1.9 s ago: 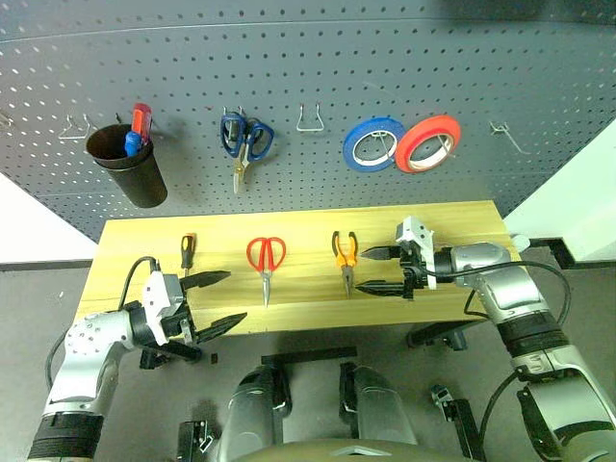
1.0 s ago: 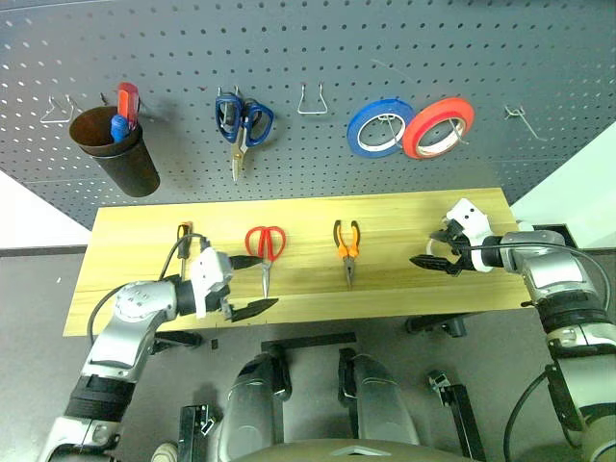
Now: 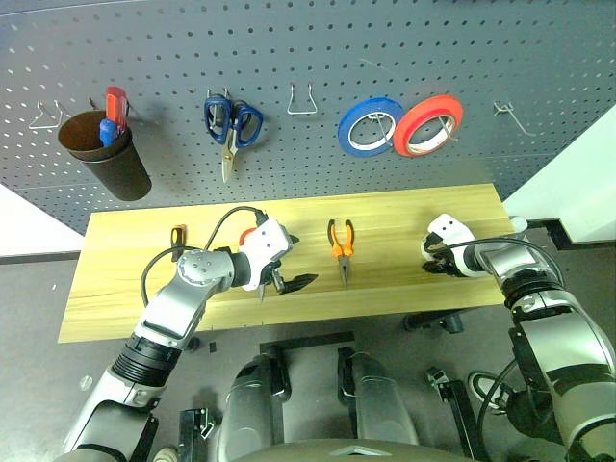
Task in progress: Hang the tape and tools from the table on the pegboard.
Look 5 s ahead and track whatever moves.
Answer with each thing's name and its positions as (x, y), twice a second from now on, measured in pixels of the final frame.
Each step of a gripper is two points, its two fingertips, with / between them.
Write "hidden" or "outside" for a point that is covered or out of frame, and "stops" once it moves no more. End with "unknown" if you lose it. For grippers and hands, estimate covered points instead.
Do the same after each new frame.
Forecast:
white tape roll: (439, 246) (442, 240) (470, 206) (515, 136) (475, 135) (472, 144) (462, 154) (478, 159) (487, 157) (503, 139) (505, 128)
orange and black pliers: (342, 248) (342, 248) (339, 252) (334, 261) (330, 265) (331, 265) (335, 267) (342, 268) (345, 264) (346, 253) (343, 248)
red-handled scissors: (260, 257) (260, 257) (258, 261) (256, 270) (253, 274) (254, 274) (259, 276) (265, 274) (267, 270) (265, 259) (261, 254)
black and orange screwdriver: (177, 262) (177, 262) (176, 270) (176, 280) (172, 286) (174, 285) (179, 284) (187, 279) (188, 274) (184, 264) (178, 260)
left gripper: (299, 239)/(319, 275) (284, 235)/(301, 275) (251, 224)/(270, 265) (239, 202)/(260, 245) (237, 197)/(259, 241) (233, 206)/(256, 247) (228, 220)/(251, 260) (226, 243)/(244, 280) (244, 241)/(260, 270) (263, 232)/(282, 260) (275, 227)/(294, 254)
right gripper: (428, 244)/(422, 266) (437, 247)/(430, 258) (461, 220)/(453, 227) (497, 153)/(487, 160) (460, 148)/(452, 154) (445, 151)/(434, 156) (438, 168)/(416, 192) (384, 208)/(360, 223) (362, 221)/(337, 234) (356, 227)/(335, 239) (348, 232)/(330, 244)

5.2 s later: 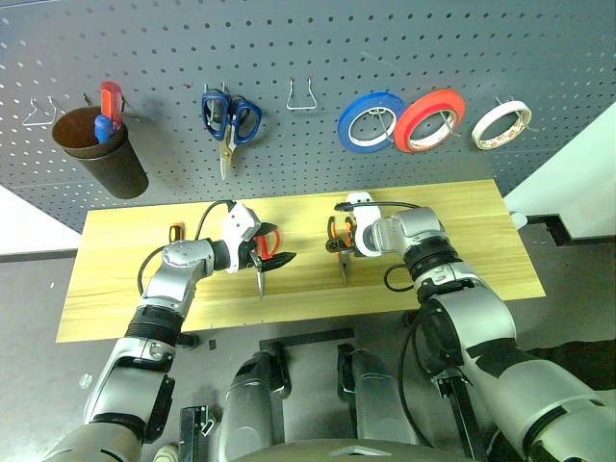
white tape roll: (501, 125) (503, 124) (503, 123) (501, 125) (489, 142) (480, 151) (471, 161) (469, 164) (471, 167) stops
orange and black pliers: (341, 246) (339, 245) (337, 240) (331, 215) (315, 142) (299, 108) (282, 74) (287, 86) (297, 111) (309, 136) (311, 136)
red-handled scissors: (259, 254) (259, 254) (259, 253) (258, 255) (259, 263) (259, 269) (259, 275) (259, 277) stops
black and orange screwdriver: (175, 261) (175, 261) (174, 261) (174, 262) (177, 268) (178, 274) (179, 280) (180, 282) (181, 281) stops
left gripper: (277, 226)/(296, 253) (272, 233)/(290, 261) (261, 239)/(280, 270) (234, 228)/(253, 265) (197, 195)/(221, 236) (188, 183)/(217, 221) (179, 170)/(213, 207) (175, 172)/(210, 208) (174, 176)/(209, 213) (173, 181)/(208, 218) (184, 204)/(219, 231)
right gripper: (345, 234)/(326, 246) (339, 239)/(326, 247) (337, 238)/(330, 244) (332, 220)/(324, 226) (316, 152)/(307, 157) (297, 118)/(289, 122) (279, 84)/(270, 88) (282, 94)/(274, 97) (300, 100)/(283, 106) (327, 82)/(292, 95) (343, 103)/(316, 126)

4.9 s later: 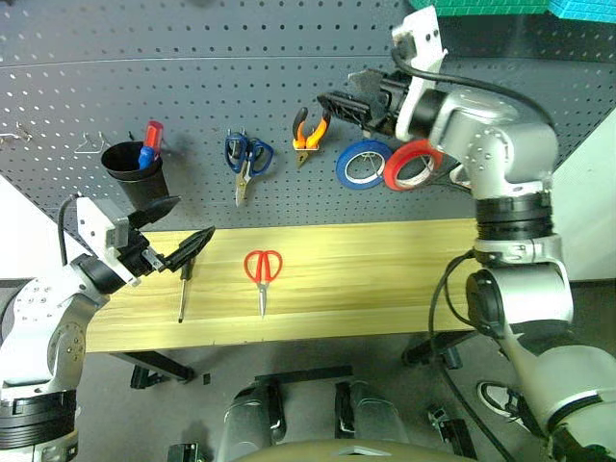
white tape roll: (475, 169) (477, 170) (493, 166) (521, 134) (532, 123) (530, 120) (517, 114) (517, 113) (515, 119) (496, 141) hidden
orange and black pliers: (310, 136) (314, 136) (323, 127) (328, 87) (331, 72) (328, 70) (311, 69) (306, 68) (312, 76) (311, 102) (319, 116)
red-handled scissors: (263, 277) (266, 277) (271, 270) (269, 250) (269, 244) (266, 243) (256, 243) (241, 253) (226, 249) (222, 211) (220, 174)
black and orange screwdriver: (184, 280) (188, 279) hidden (184, 245) (182, 243) (180, 244) (172, 249) (168, 250) (171, 252) (180, 264) (187, 269)
left gripper: (180, 197)/(215, 227) (202, 229)/(237, 246) (214, 245)/(258, 254) (231, 256)/(273, 261) (238, 257)/(275, 260) (244, 256)/(274, 257) (252, 260)/(261, 260) (232, 267)/(240, 268) (214, 266)/(222, 269) (210, 229)/(218, 232) (208, 195)/(217, 198)
right gripper: (348, 77)/(318, 98) (320, 205)/(311, 240) (328, 226)/(325, 260) (339, 222)/(337, 256) (341, 219)/(339, 253) (346, 212)/(342, 247) (350, 209)/(346, 243) (355, 203)/(349, 238) (353, 194)/(352, 234) (362, 173)/(364, 211) (363, 148)/(367, 191)

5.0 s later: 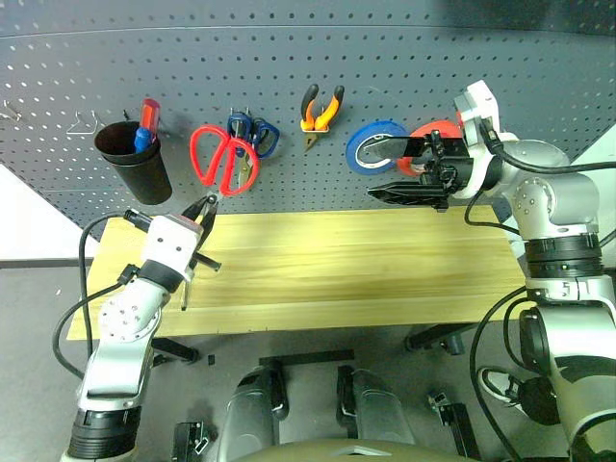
white tape roll: hidden hidden hidden hidden (494, 159) (500, 166) (505, 165) (529, 137) (538, 118) (524, 112) (531, 115)
orange and black pliers: (319, 116) (317, 120) (317, 122) (317, 122) (317, 123) (331, 125) (334, 123) (339, 85) (335, 64) (317, 64) (327, 64)
red-handled scissors: (220, 174) (232, 159) (246, 158) (244, 158) (249, 162) (267, 159) (265, 157) (249, 124) (239, 111) (232, 114) (242, 112)
black and orange screwdriver: (187, 269) (187, 271) (187, 271) (187, 271) hidden (198, 268) (199, 265) (191, 247) (183, 240) (176, 246) (175, 282)
left gripper: (208, 195)/(217, 198) (222, 179)/(231, 182) (238, 178)/(246, 180) (231, 172)/(241, 174) (202, 180)/(249, 193) (146, 229)/(204, 233) (135, 232)/(190, 233) (162, 233)/(205, 233) (166, 227)/(202, 226) (168, 231)/(182, 231) (169, 258)/(184, 260)
right gripper: (363, 148)/(367, 191) (365, 141)/(367, 186) (369, 139)/(369, 183) (361, 141)/(358, 185) (354, 145)/(352, 191) (313, 195)/(314, 235) (310, 205)/(304, 240) (323, 202)/(316, 236) (338, 208)/(330, 243) (343, 205)/(335, 241) (341, 192)/(333, 226)

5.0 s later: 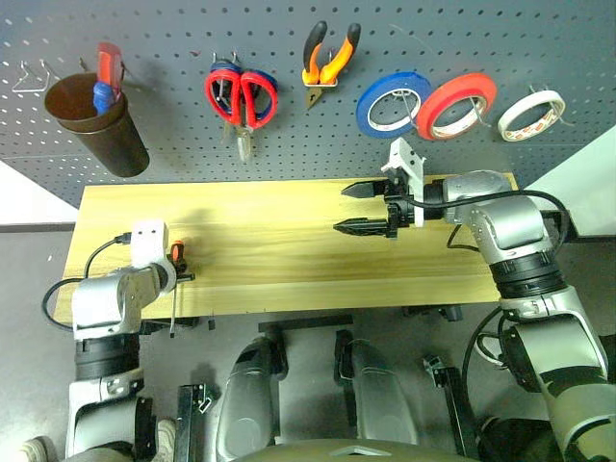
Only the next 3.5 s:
white tape roll: (531, 115) (514, 134) (500, 152) (493, 163) (492, 165) (492, 165) (492, 165) (490, 171)
orange and black pliers: (327, 64) (325, 87) (324, 109) (324, 121) (323, 125) (323, 125) (323, 125) (325, 134)
red-handled scissors: (242, 112) (239, 130) (251, 147) (257, 156) (258, 159) (258, 159) (253, 161) (255, 165)
black and orange screwdriver: (175, 282) (164, 248) (130, 172) (101, 75) (94, 57) (123, 103) (117, 139) (127, 147)
left gripper: (169, 258)/(184, 260) (156, 230)/(176, 231) (114, 157)/(142, 159) (79, 58)/(114, 61) (66, 31)/(101, 33) (105, 82)/(135, 86) (86, 79)/(149, 93) (180, 206)/(213, 242)
right gripper: (341, 192)/(333, 226) (353, 168)/(349, 203) (362, 127)/(361, 165) (355, 95)/(355, 139) (356, 89)/(353, 134) (357, 90)/(353, 134) (353, 98)/(351, 142) (343, 184)/(346, 222)

